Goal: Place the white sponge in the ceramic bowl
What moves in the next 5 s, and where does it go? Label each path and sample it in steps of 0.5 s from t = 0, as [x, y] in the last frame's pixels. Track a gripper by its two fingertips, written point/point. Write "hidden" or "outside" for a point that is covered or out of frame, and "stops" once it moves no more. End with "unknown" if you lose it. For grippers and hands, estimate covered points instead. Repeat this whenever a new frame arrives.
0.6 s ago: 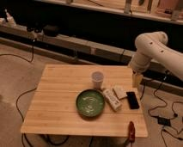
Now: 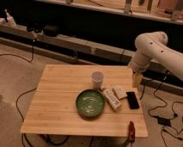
robot's right gripper: [133, 86]/[128, 69] [133, 86]/[128, 69] [133, 86]/[128, 69] [133, 86]/[128, 69] [133, 86]/[128, 69] [130, 94]/[123, 77] [133, 99]/[124, 82] [132, 100]/[124, 82] [132, 99]/[123, 82] [128, 95]/[118, 80] [124, 94]/[116, 80]

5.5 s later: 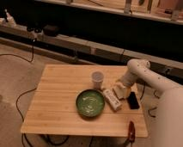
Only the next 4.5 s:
white sponge: [120, 92] [119, 92] [117, 90] [110, 88] [100, 92] [95, 92] stops
robot's right gripper: [123, 97]/[115, 83] [119, 97]/[114, 88] [116, 91]/[115, 90] [111, 89]/[110, 88] [101, 95]/[96, 90] [100, 98]/[87, 88] [100, 98]/[87, 88] [100, 98]/[88, 88] [98, 97]/[89, 90] [102, 98]/[87, 87]

